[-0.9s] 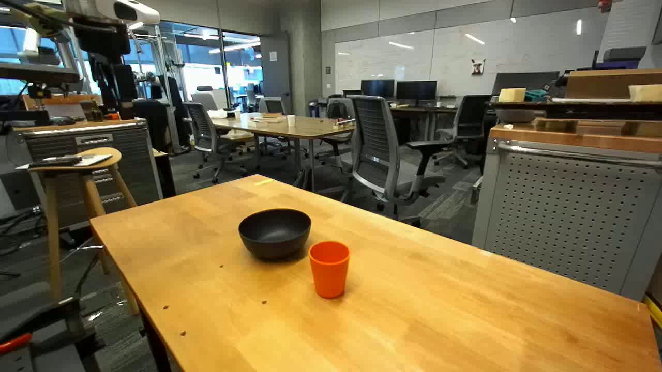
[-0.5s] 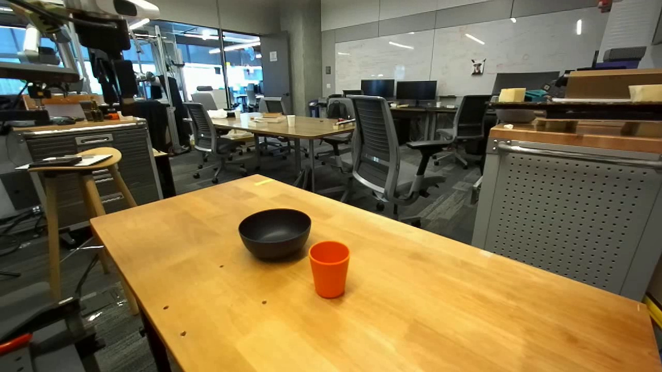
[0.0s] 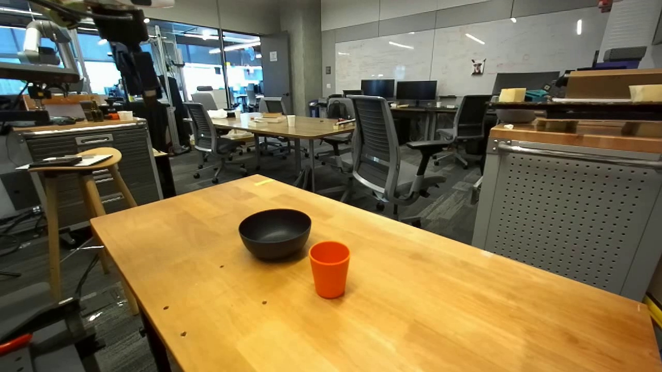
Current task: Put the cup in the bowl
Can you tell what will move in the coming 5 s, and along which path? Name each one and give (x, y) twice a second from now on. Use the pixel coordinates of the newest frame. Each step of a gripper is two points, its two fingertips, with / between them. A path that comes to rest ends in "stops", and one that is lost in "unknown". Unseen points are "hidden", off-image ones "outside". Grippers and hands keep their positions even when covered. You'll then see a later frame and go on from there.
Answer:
orange cup: (330, 269) (330, 269) (330, 269) (330, 269) (330, 269) (330, 269) (330, 269) (330, 269) (331, 271) (308, 249) (282, 224)
gripper: (153, 106)/(137, 95) (254, 56)/(240, 46) (305, 93)/(295, 89) (268, 143)/(272, 135) (288, 193)/(285, 181) (303, 230)/(297, 214) (326, 252)/(317, 233) (342, 274)/(332, 250) (340, 296)/(334, 282) (335, 281)/(334, 280) (316, 230)/(315, 228)

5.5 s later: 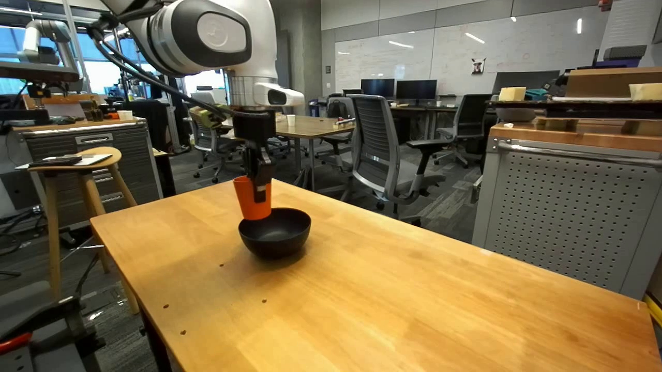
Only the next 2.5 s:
orange cup: (253, 197) (262, 211) (280, 226) (277, 230) stops
gripper: (261, 203)/(260, 202) (270, 214)/(269, 213) (291, 231)/(290, 230) (284, 237)/(283, 236) (286, 233)/(279, 225) (291, 188)/(277, 179)

